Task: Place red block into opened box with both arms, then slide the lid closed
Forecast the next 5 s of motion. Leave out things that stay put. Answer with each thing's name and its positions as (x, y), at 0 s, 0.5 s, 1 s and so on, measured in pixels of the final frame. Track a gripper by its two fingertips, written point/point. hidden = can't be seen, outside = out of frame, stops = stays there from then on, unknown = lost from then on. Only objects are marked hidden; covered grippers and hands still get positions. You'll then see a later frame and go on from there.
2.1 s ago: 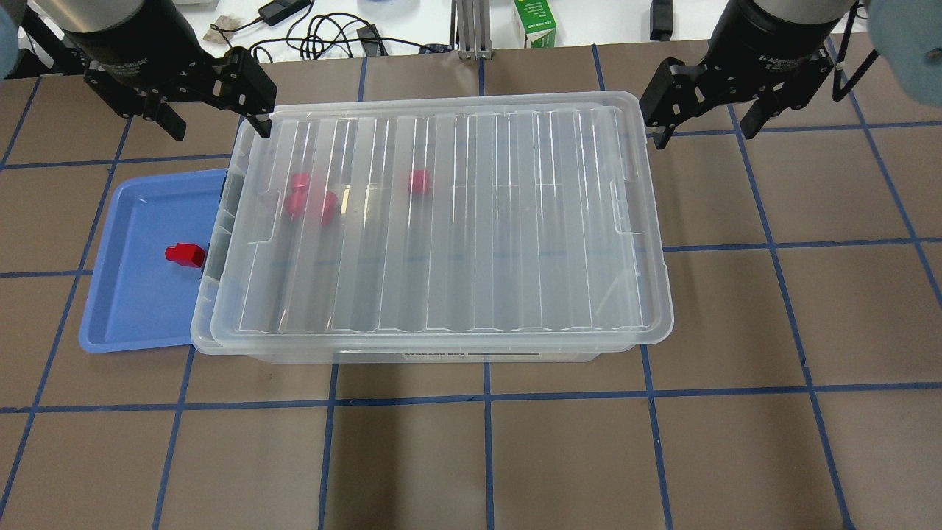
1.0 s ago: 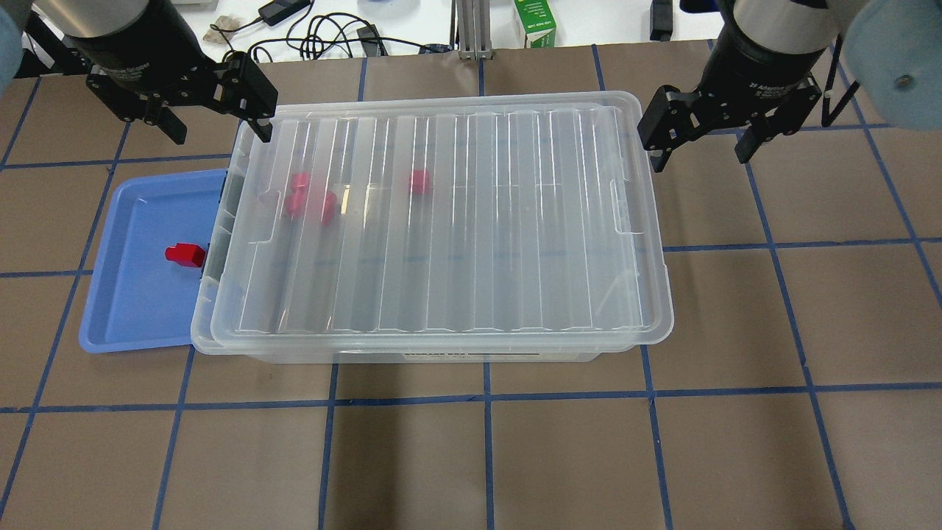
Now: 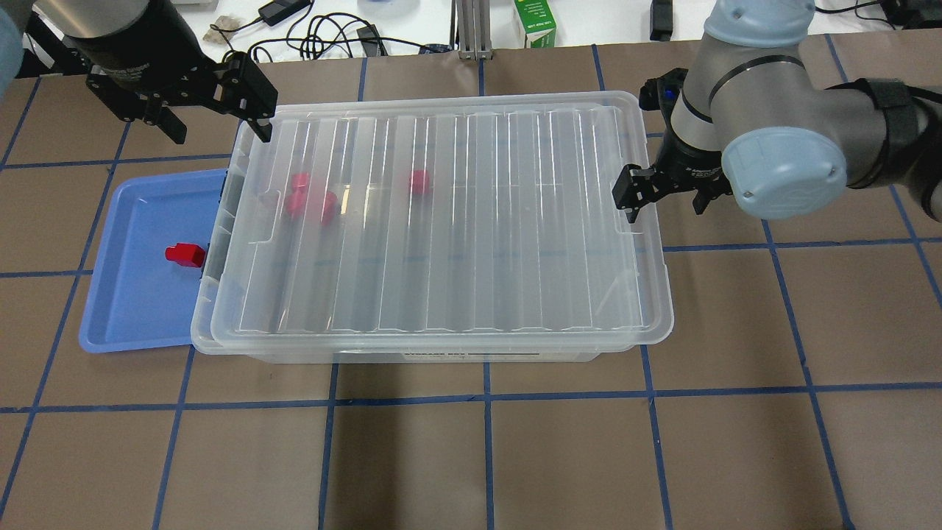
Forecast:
clear plastic lid: (445, 222) (480, 221) (540, 219) (561, 219) (582, 218) (596, 218) stops
robot's left gripper: (188, 137)/(266, 135) (187, 137)/(266, 135) (187, 136)/(266, 134) (187, 136)/(266, 134) (185, 136)/(265, 134) (185, 135)/(264, 133) (171, 127)/(249, 122) (102, 148)/(171, 136) (104, 185)/(163, 164) (107, 227)/(156, 202) (128, 249)/(172, 219)
robot's right gripper: (633, 215)/(694, 208) (673, 212)/(738, 204) (734, 209)/(801, 204) (764, 208)/(832, 203) (780, 207)/(850, 204) (789, 192)/(860, 190) (727, 138)/(800, 136) (649, 132)/(729, 134) (641, 135)/(720, 138) stops

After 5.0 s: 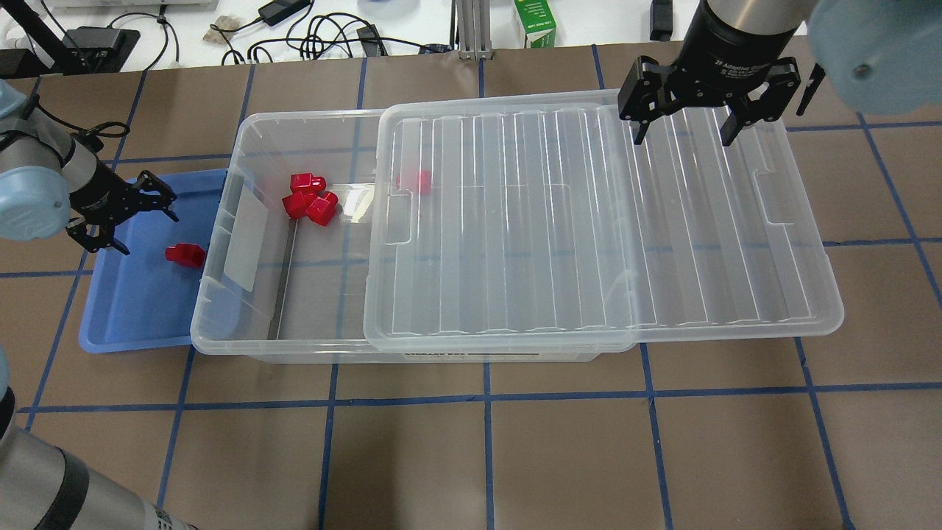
red block: (185, 255) (185, 255) (185, 255) (182, 253) (178, 250) (173, 248) (150, 193) (210, 165) (274, 204) (295, 236) (305, 257)
robot's left gripper: (127, 248)/(171, 219) (134, 255)/(179, 226) (140, 258)/(182, 231) (156, 269)/(199, 241) (162, 273)/(203, 247) (168, 256)/(185, 246) (125, 203)/(146, 192) (205, 164)/(230, 156) (275, 218)/(298, 213) (297, 252)/(318, 249) (302, 263)/(322, 261)

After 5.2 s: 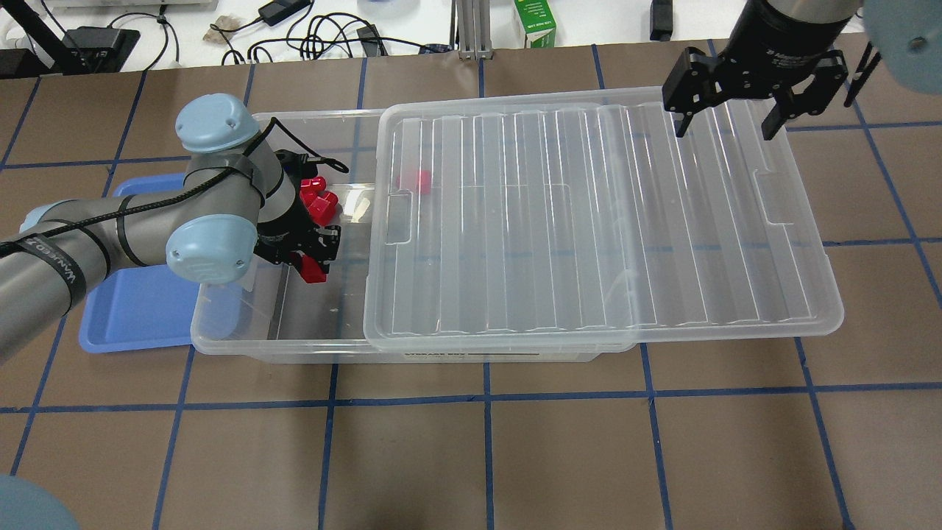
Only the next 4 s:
clear plastic lid: (596, 218) (596, 218) (596, 218) (596, 218) (580, 218) (531, 220) (467, 222) (442, 222) (442, 222)
robot's left gripper: (305, 269)/(325, 267) (290, 257)/(332, 254) (251, 190)/(313, 186) (227, 154)/(300, 153) (202, 163)/(279, 163) (191, 161)/(269, 160) (189, 160)/(268, 158) stops
robot's right gripper: (681, 130)/(761, 134) (812, 134)/(890, 135) (878, 167)/outside (851, 192)/(920, 192) (800, 195)/(865, 191) (737, 189)/(800, 180) (680, 186)/(741, 174) (657, 183)/(718, 170) (659, 135)/(728, 121)

